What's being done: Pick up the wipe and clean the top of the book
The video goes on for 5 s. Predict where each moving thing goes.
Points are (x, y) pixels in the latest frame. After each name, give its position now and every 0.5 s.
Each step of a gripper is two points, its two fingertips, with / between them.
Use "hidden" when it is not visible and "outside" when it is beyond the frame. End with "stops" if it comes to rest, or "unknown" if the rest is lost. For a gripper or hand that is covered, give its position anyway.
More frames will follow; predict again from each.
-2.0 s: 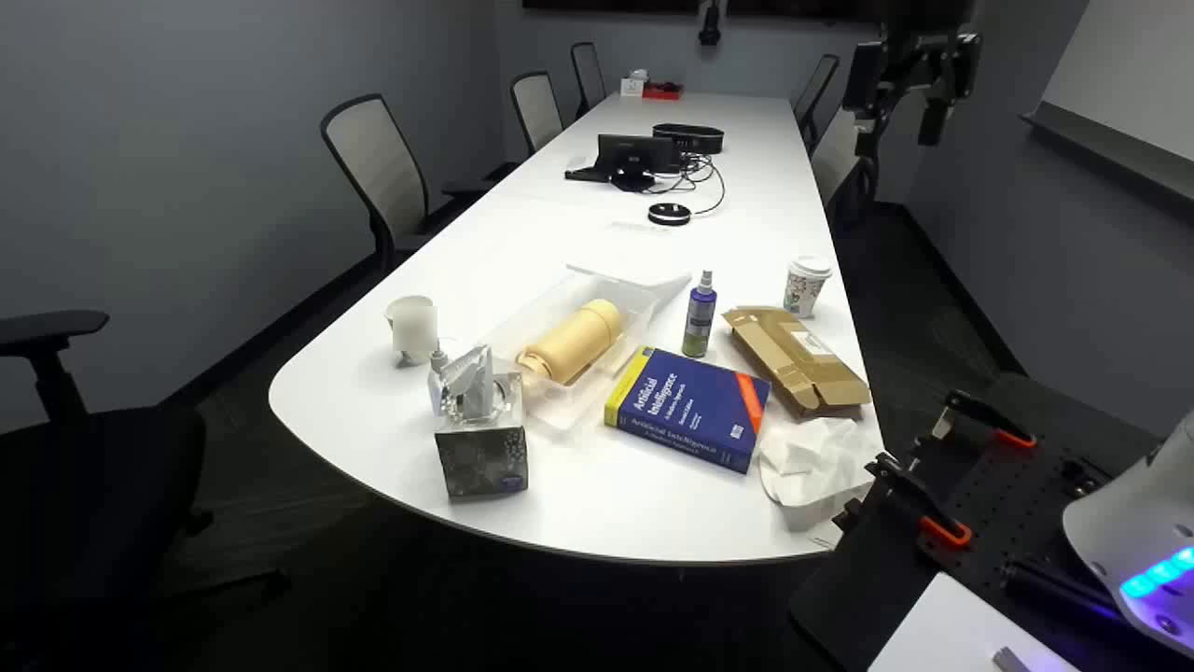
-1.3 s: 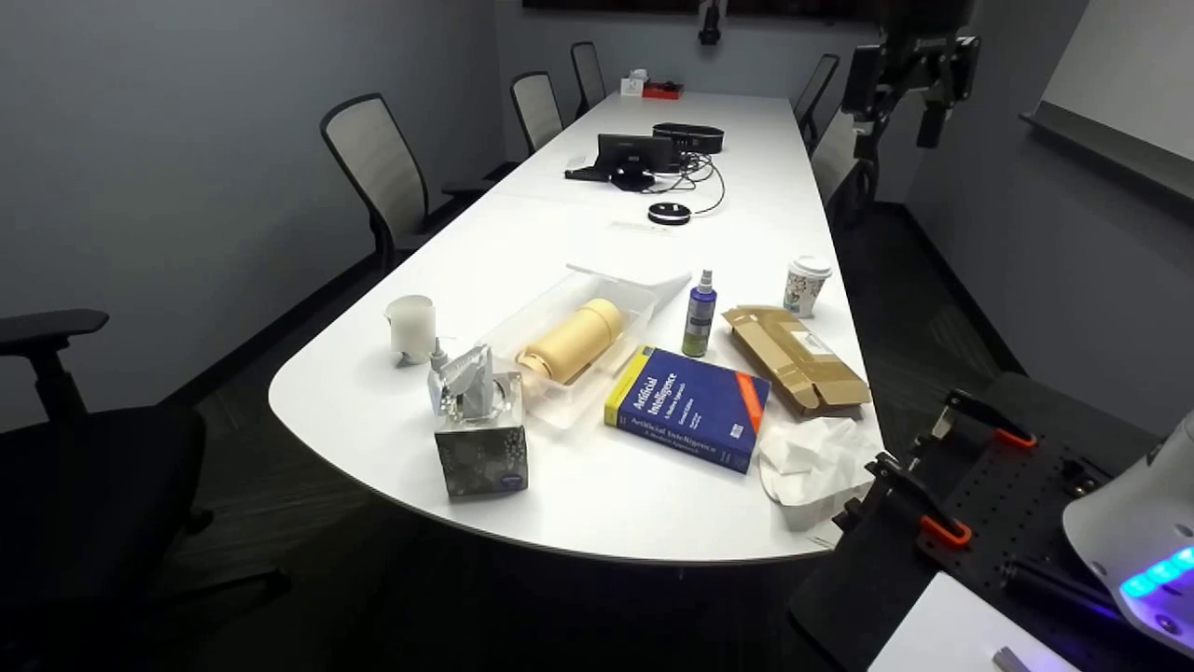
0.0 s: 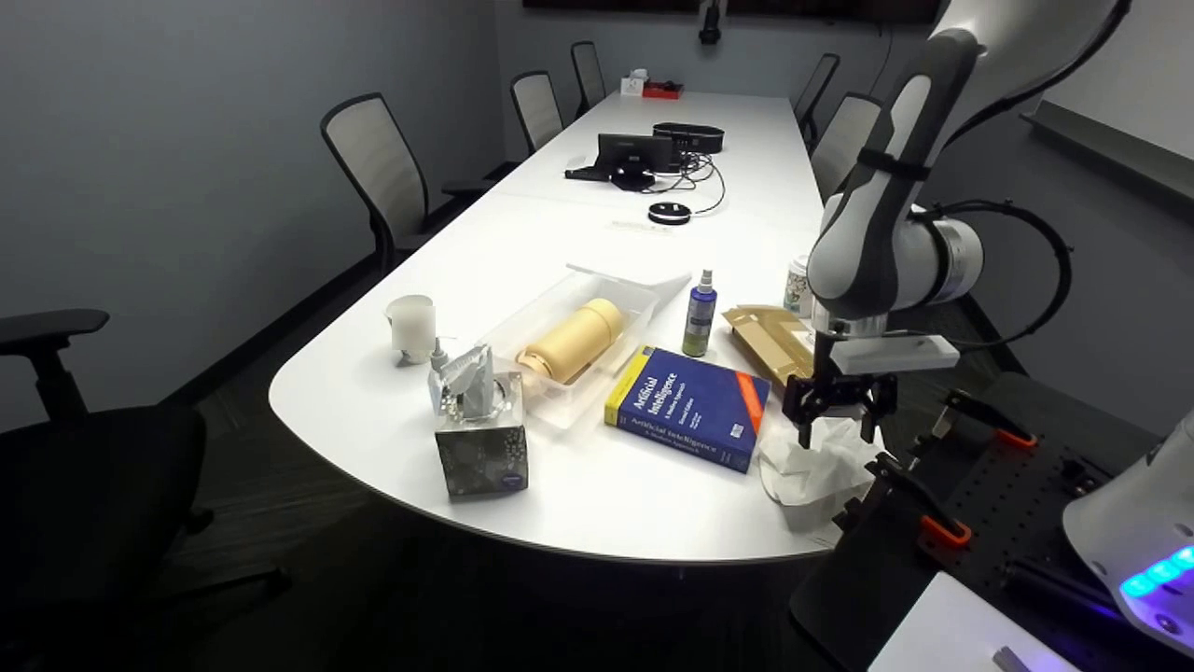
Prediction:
white paper wipe: (817, 463) (827, 467) (830, 467) (821, 441) (788, 416) (744, 392) (724, 407) (710, 403) (683, 399) (661, 408) (682, 401)
gripper: (864, 438)/(807, 443) (871, 475)/(823, 479) (848, 473)/(834, 474) (823, 443)/(822, 443) (791, 371)/(789, 371) (731, 357)/(730, 358) (719, 406)/(718, 406) (713, 402)/(712, 402) (681, 392)/(679, 392) (646, 399)/(645, 399) (673, 398)/(672, 398)

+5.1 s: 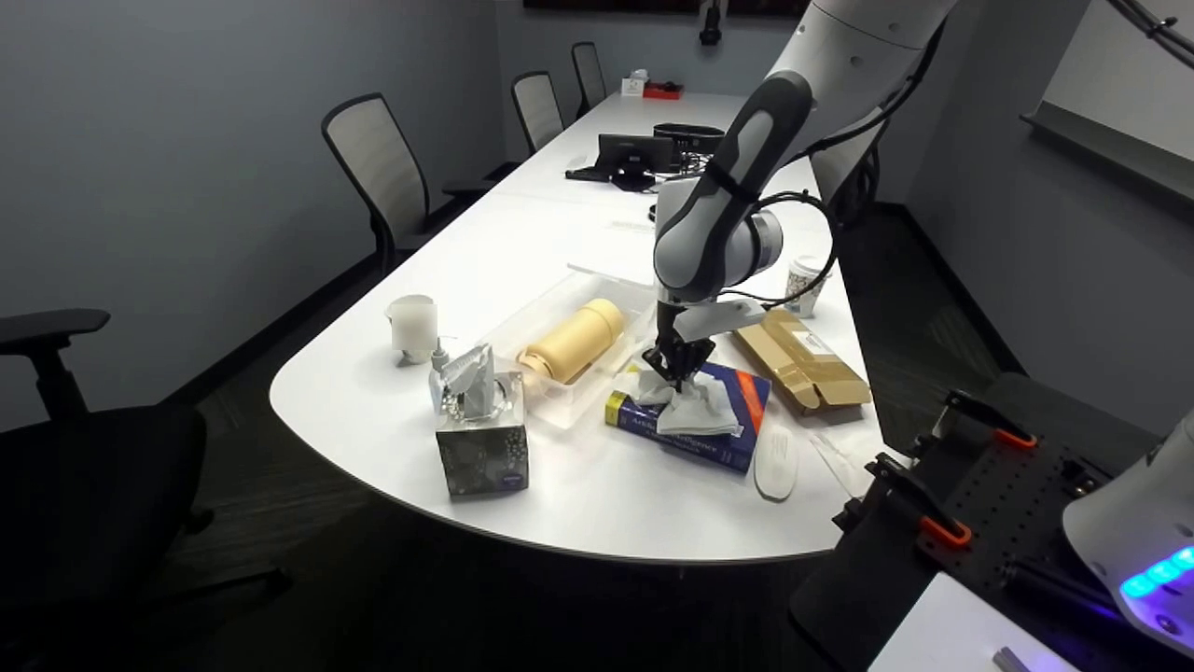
white paper wipe: (687, 399) (692, 378) (682, 388) (702, 400) (730, 404) (724, 400) (724, 404) (738, 430) (758, 410) (749, 398) (714, 409)
gripper: (677, 394)/(676, 395) (689, 372)/(688, 372) (670, 382)/(669, 382) (693, 398)/(692, 398) (739, 397)/(737, 397) (741, 386)/(740, 386) (716, 396)/(715, 396) (730, 423)/(728, 423) (759, 406)/(757, 407) (752, 390)/(750, 390) (712, 402)/(710, 403)

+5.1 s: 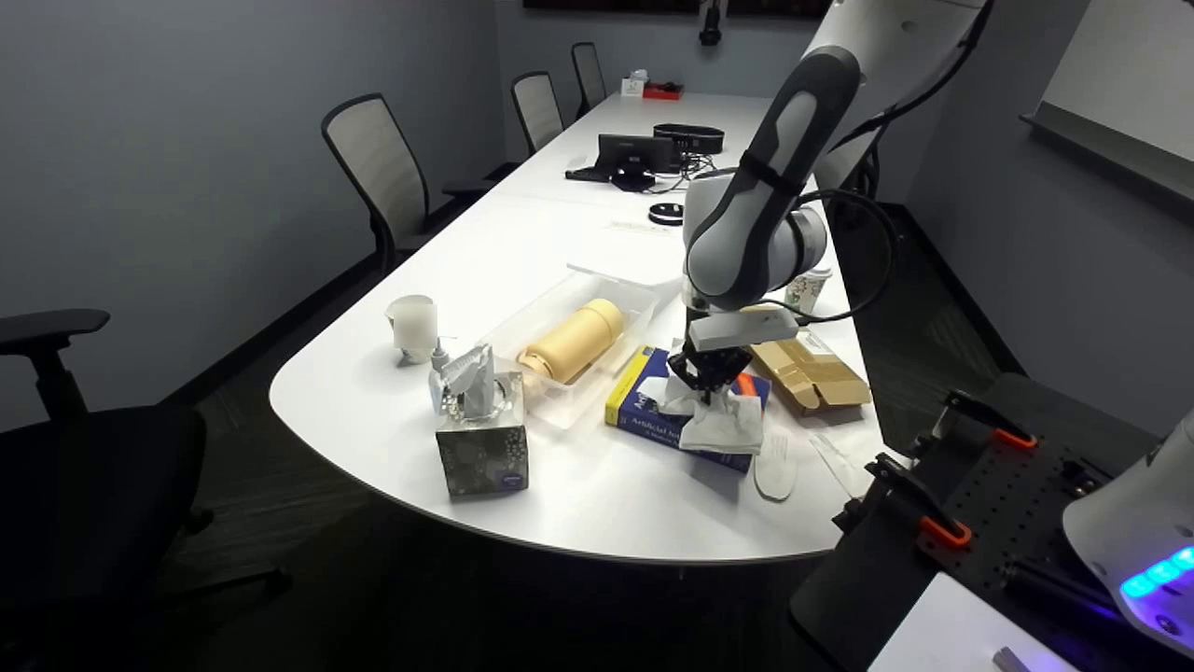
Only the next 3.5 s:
white paper wipe: (709, 411) (719, 420) (731, 416) (708, 418) (678, 455) (658, 474) (645, 479) (638, 482)
gripper: (708, 405)/(707, 405) (721, 414)/(720, 414) (736, 407)/(735, 407) (702, 414)/(700, 414) (670, 450)/(669, 451) (643, 480)/(643, 481) (644, 471)/(633, 482) (672, 382)/(638, 402)

